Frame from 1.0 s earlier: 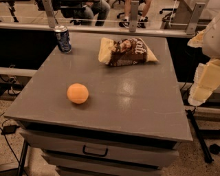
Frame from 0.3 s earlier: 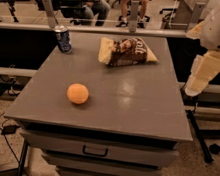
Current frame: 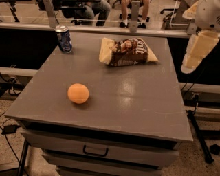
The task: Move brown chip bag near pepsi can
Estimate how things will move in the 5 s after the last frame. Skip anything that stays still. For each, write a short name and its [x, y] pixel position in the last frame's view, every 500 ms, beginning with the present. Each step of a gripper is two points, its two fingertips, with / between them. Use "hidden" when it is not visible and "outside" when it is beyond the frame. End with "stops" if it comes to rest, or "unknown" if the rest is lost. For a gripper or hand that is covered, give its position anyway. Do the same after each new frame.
brown chip bag: [126, 52] [126, 52] [126, 52] [126, 52] [126, 52] [126, 52] [128, 51] [127, 51] [126, 51] [126, 49] [124, 46]
robot gripper: [186, 71]/[184, 15] [171, 52]/[170, 2] [152, 45]/[154, 2] [140, 51]/[142, 13] [134, 57]/[136, 25] [131, 61]/[133, 35] [131, 59]/[133, 40] [131, 58]/[132, 44] [130, 57]/[131, 47] [130, 56]/[131, 47] [129, 52]/[129, 44]

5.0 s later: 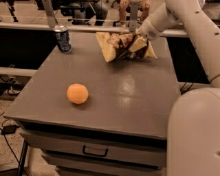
brown chip bag: [124, 46] [120, 30] [118, 24] [112, 29] [108, 32] [105, 34] [102, 35] [102, 37] [101, 39] [101, 40] [102, 41]
robot gripper: [129, 52]/[129, 44] [125, 36]/[126, 29] [123, 29]/[124, 22] [118, 33]/[118, 26] [114, 36]/[114, 29] [110, 38]/[111, 31] [107, 40]/[108, 33] [106, 42]/[106, 34] [104, 43]/[105, 35] [104, 45]/[104, 34] [101, 49]/[103, 30]

